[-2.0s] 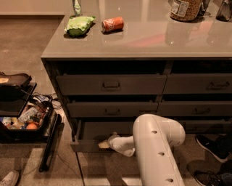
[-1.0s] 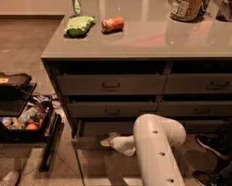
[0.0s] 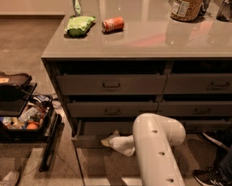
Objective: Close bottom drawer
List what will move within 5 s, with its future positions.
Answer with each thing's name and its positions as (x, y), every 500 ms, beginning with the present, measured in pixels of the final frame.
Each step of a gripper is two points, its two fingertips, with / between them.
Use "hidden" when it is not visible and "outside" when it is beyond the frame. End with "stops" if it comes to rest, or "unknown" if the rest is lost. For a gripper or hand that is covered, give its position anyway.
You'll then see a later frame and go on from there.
robot gripper: (101, 141)/(117, 130) (98, 139)/(119, 125) (95, 136)/(116, 121) (95, 134)/(115, 120) (95, 134)/(115, 120) (94, 133)/(114, 119) (93, 137)/(115, 122) (93, 139)/(116, 125) (93, 137)/(115, 123) (93, 135)/(115, 122) (93, 134)/(114, 121)

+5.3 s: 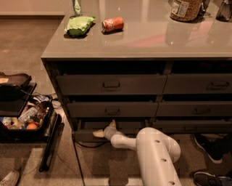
robot gripper: (93, 133)/(113, 120) (92, 131)/(113, 119) (92, 130)/(112, 119) (91, 130)/(112, 119) (91, 130)/(111, 119) (91, 130)/(111, 119) (91, 130)/(111, 119) (91, 129)/(110, 118) (90, 129)/(110, 118) (89, 127)/(108, 118) (89, 126)/(109, 118)

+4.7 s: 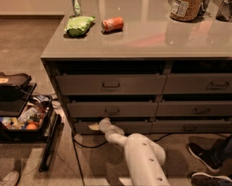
robot gripper: (89, 126)/(108, 118) (89, 126)/(109, 118) (88, 127)/(108, 118) (89, 128)/(109, 118) (90, 131)/(110, 118) (91, 135)/(111, 120) (93, 138)/(112, 123) (92, 136)/(111, 121) (91, 134)/(111, 119) (90, 135)/(111, 119) (91, 138)/(112, 122)

